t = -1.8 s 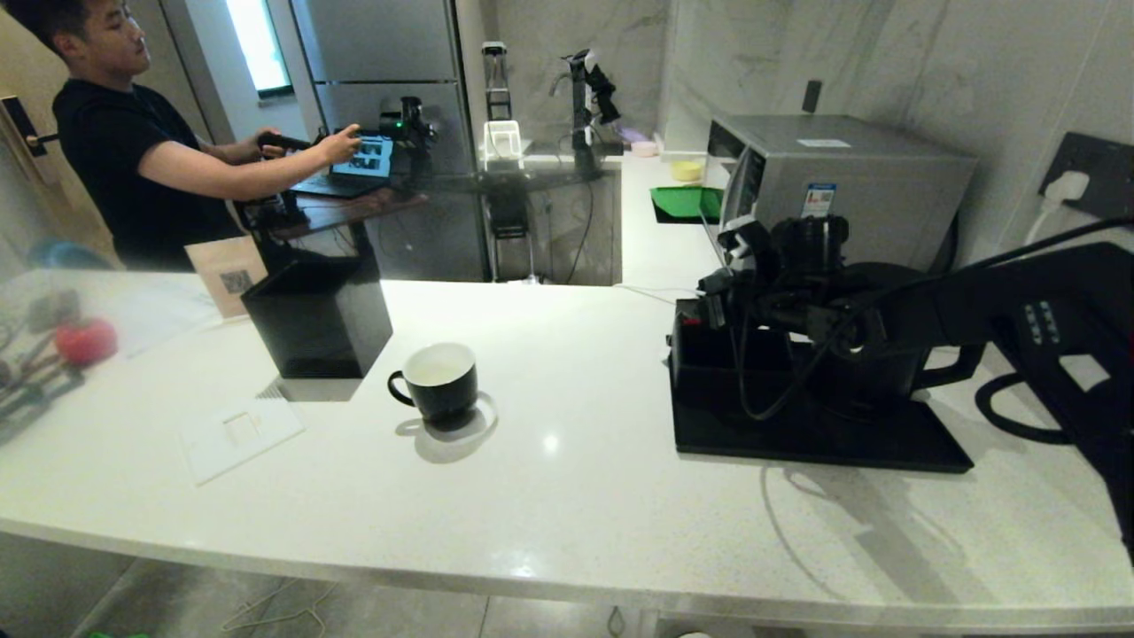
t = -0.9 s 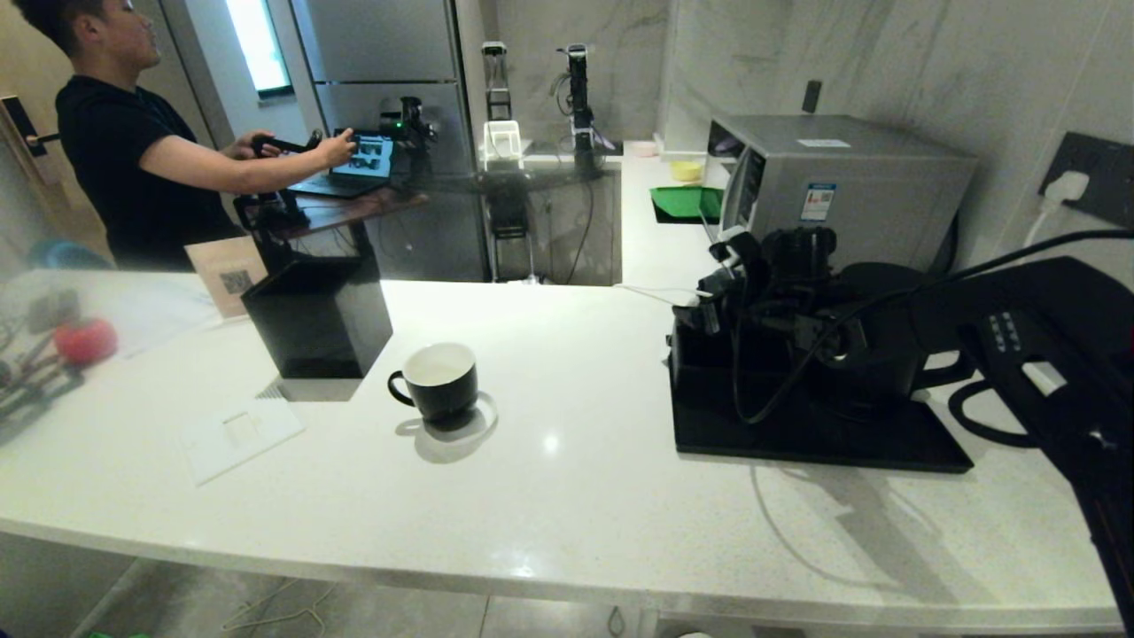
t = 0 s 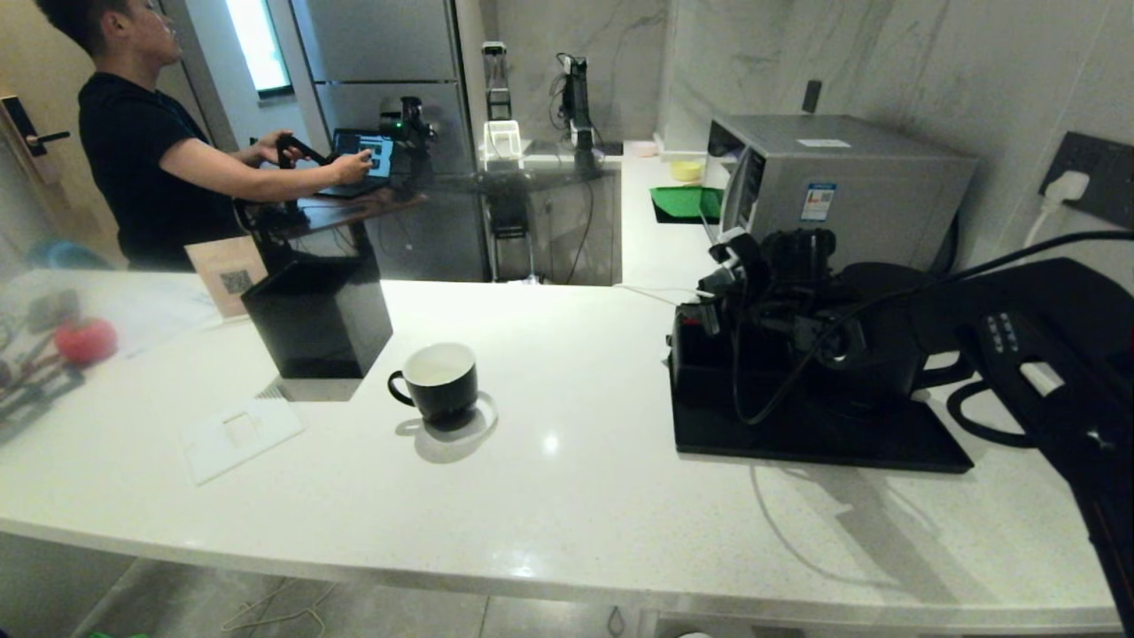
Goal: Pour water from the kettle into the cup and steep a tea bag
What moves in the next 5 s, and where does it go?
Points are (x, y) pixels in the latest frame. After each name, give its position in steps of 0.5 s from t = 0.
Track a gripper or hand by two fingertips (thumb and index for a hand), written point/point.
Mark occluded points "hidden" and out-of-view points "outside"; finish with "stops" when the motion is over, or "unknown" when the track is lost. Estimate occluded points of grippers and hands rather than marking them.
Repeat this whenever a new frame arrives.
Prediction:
tea bag: hidden hidden hidden (702, 307) (704, 299) (705, 291) (707, 282) (712, 270) stops
hand on the right: (369, 163)/(370, 151) (374, 170)/(376, 158) (379, 175)/(379, 165) (384, 175)/(384, 165) (386, 175)/(386, 165) (383, 172)/(383, 161) (368, 159)/(369, 146) (346, 143)/(343, 130) (339, 144)/(338, 130) (346, 154)/(349, 141) (351, 163)/(356, 152)
hand on the left: (287, 136)/(298, 152) (293, 140)/(302, 154) (299, 142)/(310, 158) (306, 143)/(317, 159) (308, 144)/(318, 161) (304, 142)/(314, 159) (286, 138)/(296, 154) (261, 136)/(275, 153) (258, 138)/(272, 154) (270, 137)/(281, 154) (278, 137)/(288, 155)
robot's right gripper: (670, 295)/(703, 278) (686, 288)/(687, 288) (686, 286)/(687, 285) (689, 270)/(690, 270) (692, 260)/(693, 259) (697, 253)/(698, 253) (704, 242)/(705, 241) (712, 232)/(713, 231) (701, 220)/(702, 220) stops

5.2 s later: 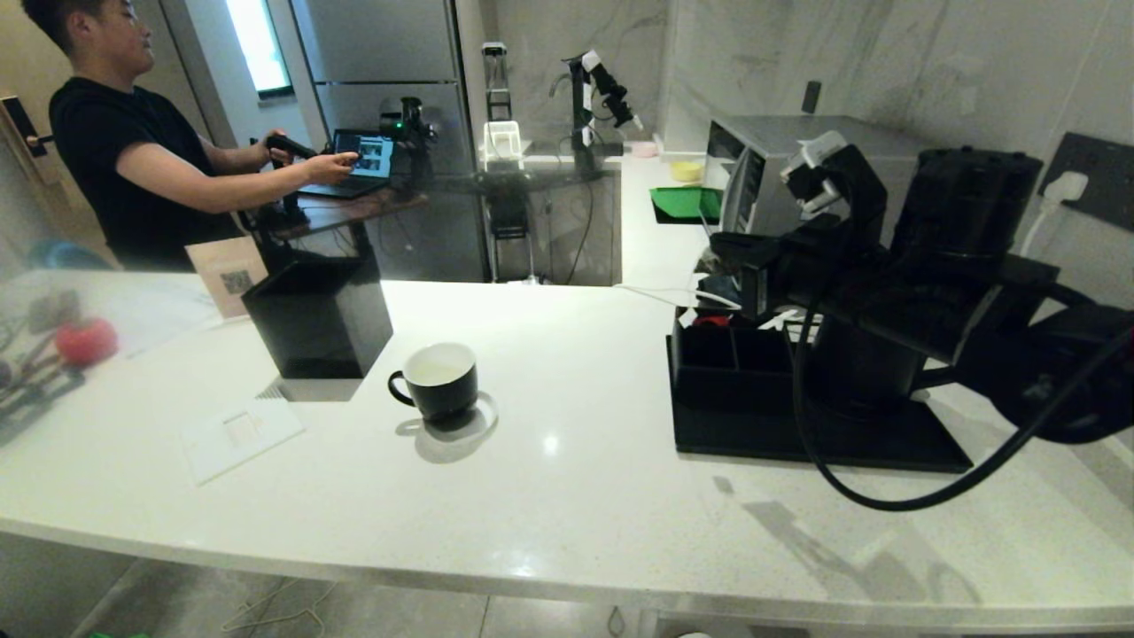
tea bag: (705, 264) (704, 264) (704, 267) (706, 270) (707, 273) (703, 261) (698, 249) (694, 245) (691, 248) (685, 252) (681, 253)
hand on the right: (351, 167)/(356, 156) (355, 178)/(362, 171) (355, 177)/(361, 169) (353, 172)/(359, 162) (351, 167)/(356, 156) (358, 164)/(362, 152) (366, 161)/(368, 149) (372, 162)/(376, 150) (376, 165)/(379, 154) (382, 171)/(384, 159) (388, 175)/(388, 165)
hand on the left: (280, 138)/(289, 156) (286, 140)/(293, 157) (283, 139)/(292, 157) (279, 139)/(288, 157) (275, 138)/(285, 156) (281, 138)/(293, 155) (288, 138)/(300, 154) (300, 139)/(312, 155) (310, 142)/(320, 158) (320, 144)/(329, 160) (325, 148)/(334, 164)
robot's left gripper: outside outside outside outside outside (31, 576)/(34, 578) (148, 347)/(150, 348) (341, 302)/(343, 302) (428, 285)/(430, 284) (480, 298)/(482, 297) (519, 319)/(520, 318)
robot's right gripper: (697, 227)/(699, 226) (693, 227)/(695, 226) (693, 227)/(695, 226) (696, 236)/(697, 235) (695, 236)/(697, 235) (694, 237)/(695, 236) (685, 213)/(687, 212) (680, 207)/(682, 206) (678, 210)/(680, 209) (672, 218)/(674, 217) (667, 217)/(669, 216)

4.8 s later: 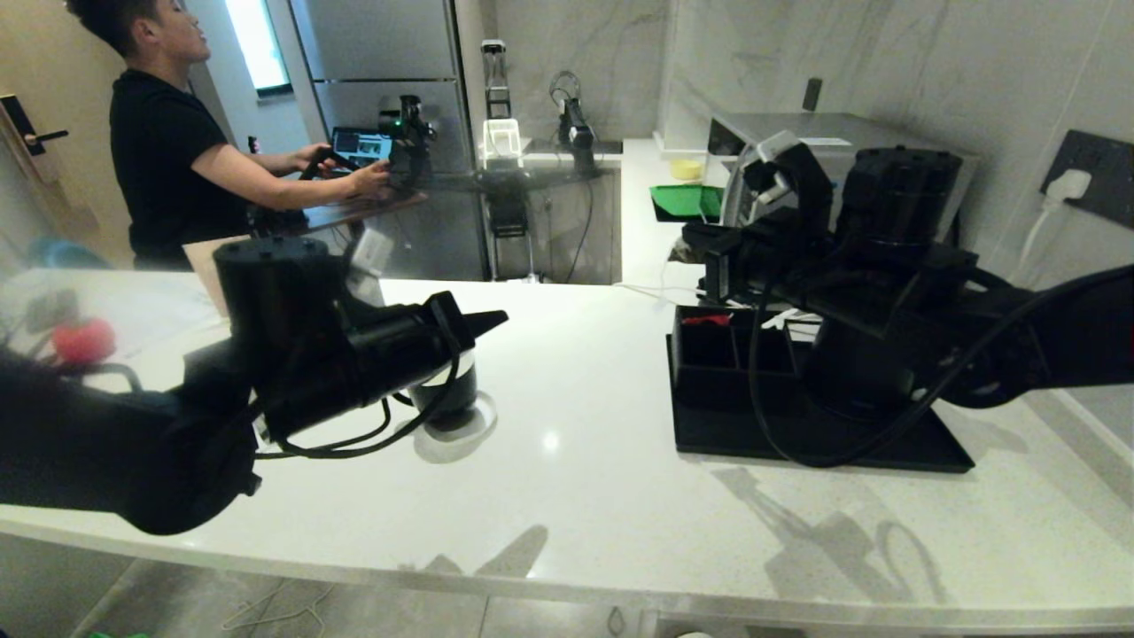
hand on the right: (386, 175)/(386, 165) (389, 174)/(389, 164) (376, 159)/(377, 147) (341, 143)/(339, 130) (297, 128)/(291, 112) (269, 119)/(260, 101) (267, 121)/(258, 104) (269, 121)/(260, 105) (283, 112)/(274, 96) (299, 105)/(290, 89) (321, 106)/(314, 90)
hand on the left: (324, 147)/(333, 163) (325, 148)/(334, 164) (308, 138)/(319, 154) (261, 132)/(277, 151) (224, 144)/(237, 161) (207, 160)/(220, 170) (204, 164)/(217, 174) (204, 164)/(217, 175) (215, 152)/(227, 164) (228, 140)/(240, 155) (250, 133)/(261, 148)
robot's left gripper: (508, 316)/(510, 315) (528, 295)/(530, 293) (555, 292)/(556, 291) (578, 302)/(579, 303) (592, 309)/(593, 309) (596, 310)/(597, 311) (588, 302)/(621, 320) (599, 288)/(646, 315) (608, 287)/(660, 317) (616, 288)/(670, 320) (615, 286)/(669, 319)

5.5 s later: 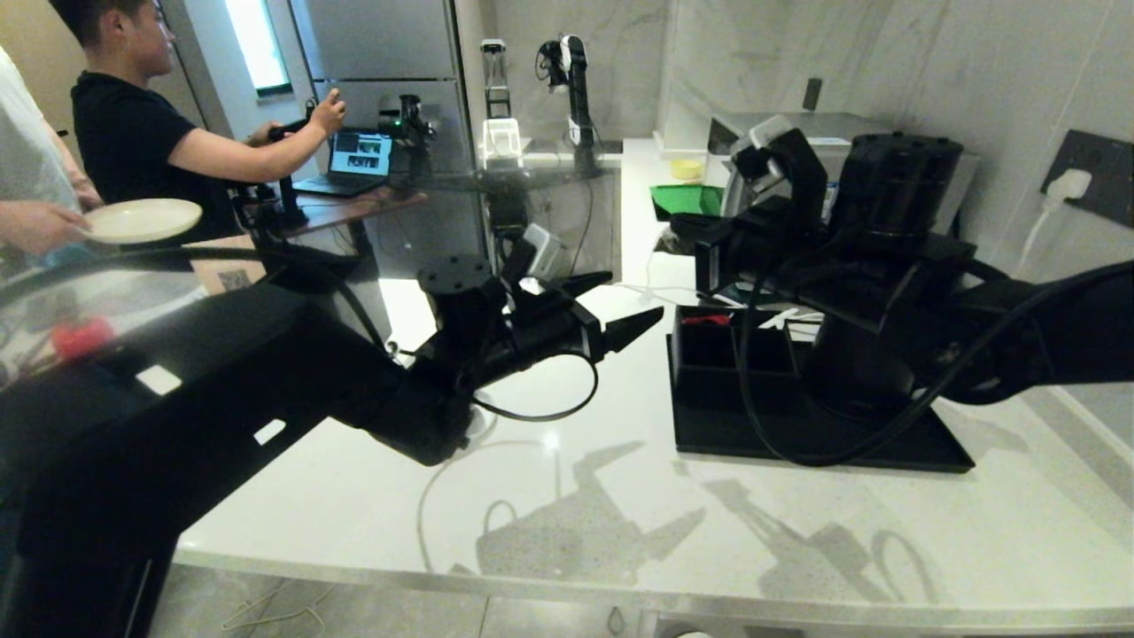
hand on the left: (271, 126)/(280, 142) (276, 127)/(284, 143) (281, 128)/(288, 144) (286, 128)/(293, 144) (289, 128)/(298, 144) (292, 128)/(303, 144) (299, 129)/(309, 145) (301, 129)/(312, 145) (298, 128)/(309, 144) (292, 128)/(303, 144) (268, 125)/(280, 140)
robot's left gripper: (614, 274)/(668, 307) (619, 275)/(672, 307) (625, 269)/(680, 302) (627, 273)/(682, 306) (628, 274)/(682, 307) (641, 283)/(664, 297) (651, 289)/(652, 289) (649, 287)/(650, 288) (643, 286)/(644, 287) (642, 288)/(643, 289) (633, 280)/(654, 293)

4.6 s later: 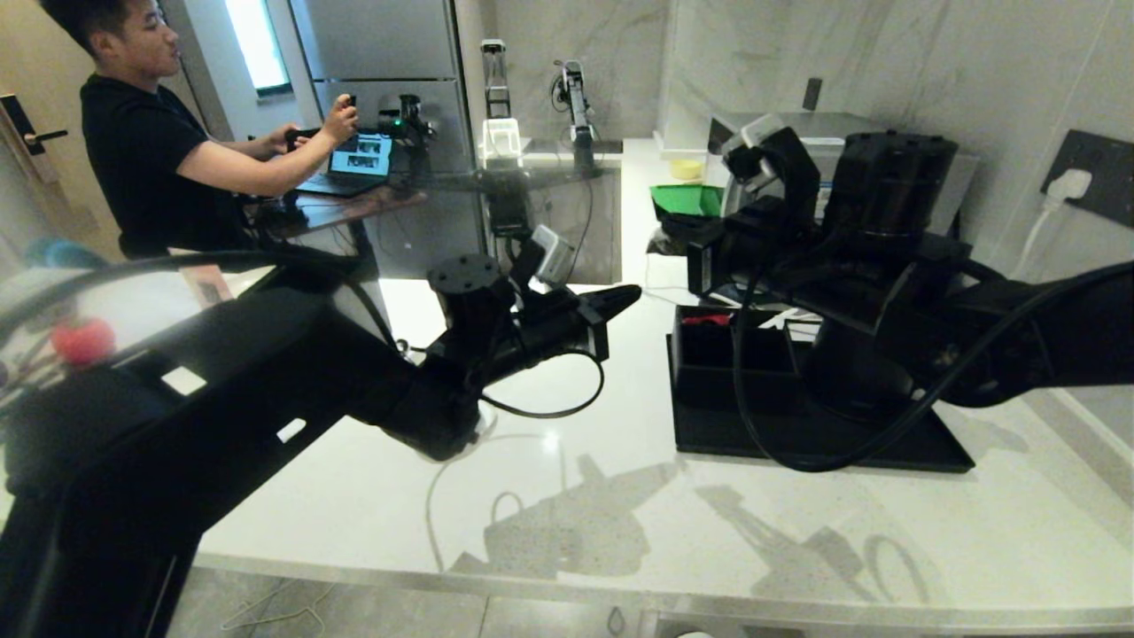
hand on the right: (354, 110)/(347, 96) (324, 100)/(315, 84) (290, 113)/(282, 98) (277, 139)/(270, 125) (281, 146)/(272, 133) (288, 157)/(278, 146) (296, 166)/(286, 155) (281, 191)/(276, 180) (237, 236)/(246, 227) (209, 256)/(223, 254) (226, 231)/(239, 234)
hand on the left: (291, 128)/(301, 144) (262, 125)/(274, 141) (226, 142)/(239, 157) (211, 172)/(223, 179) outside outside outside outside (230, 191)/(244, 200) (226, 193)/(241, 201) (238, 184)/(252, 188)
robot's left gripper: (642, 288)/(643, 288) (630, 278)/(657, 295) (625, 273)/(669, 301) (623, 275)/(673, 306) (623, 277)/(675, 310) (623, 275)/(676, 309) (625, 274)/(678, 308) (626, 272)/(679, 306) (626, 274)/(679, 308) (640, 283)/(661, 297) (649, 289)/(650, 290)

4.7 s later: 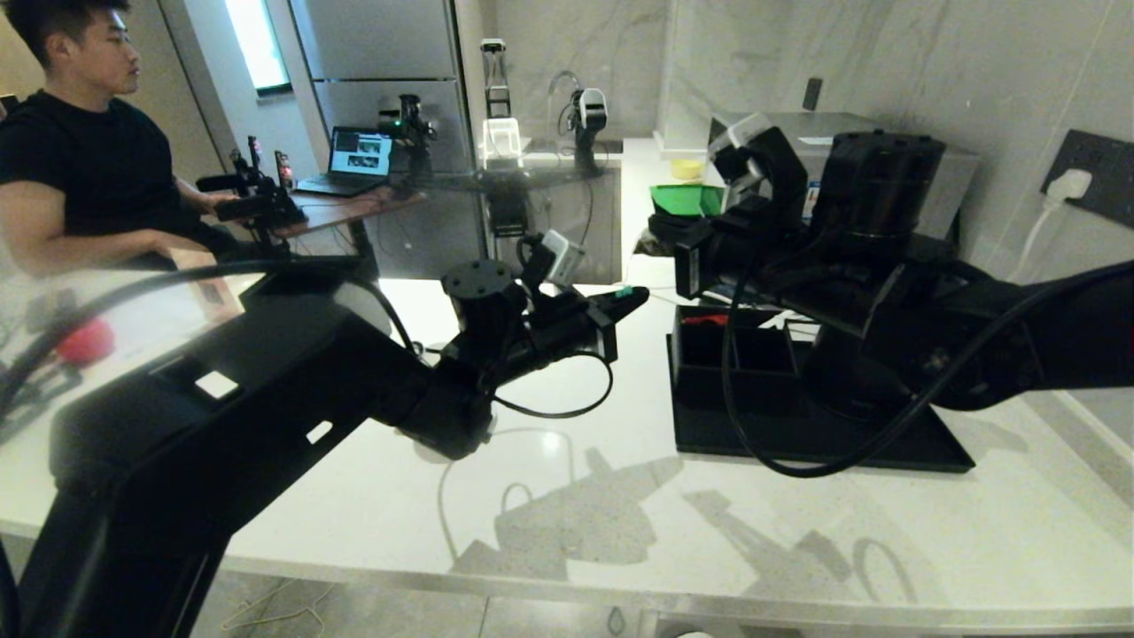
tea bag: (650, 245) (650, 246) (650, 246) (650, 246) (650, 246) (643, 282) (634, 330) (624, 378) (640, 371) (653, 362) (617, 362)
hand on the right: (200, 259)/(214, 260) (248, 207)/(260, 211) (288, 162)/(299, 168) (281, 147)/(292, 151) (316, 132)/(313, 120) (332, 127)/(324, 111) (337, 125)/(329, 111) (342, 124)/(335, 110) stops
hand on the left: (223, 195)/(237, 202) (251, 174)/(265, 175) (274, 157)/(289, 154) (266, 146)/(280, 139) (260, 179)/(274, 183) (259, 192)/(273, 199) stops
robot's left gripper: (650, 289)/(651, 290) (649, 290)/(650, 290) (648, 288)/(649, 289) (648, 281)/(649, 282) (647, 278)/(648, 279) (647, 279)/(648, 280) (646, 280)/(648, 280) (646, 280)/(648, 281) (646, 276)/(647, 277) (645, 269)/(646, 270) (645, 261)/(646, 262)
robot's right gripper: (633, 208)/(635, 207) (634, 209)/(635, 208) (634, 209)/(636, 208) (634, 209)/(636, 208) (634, 209)/(636, 208) (634, 210)/(636, 209) (629, 213)/(641, 207) (610, 221)/(659, 193) (609, 214)/(674, 178) (640, 221)/(713, 181) (691, 216)/(729, 194)

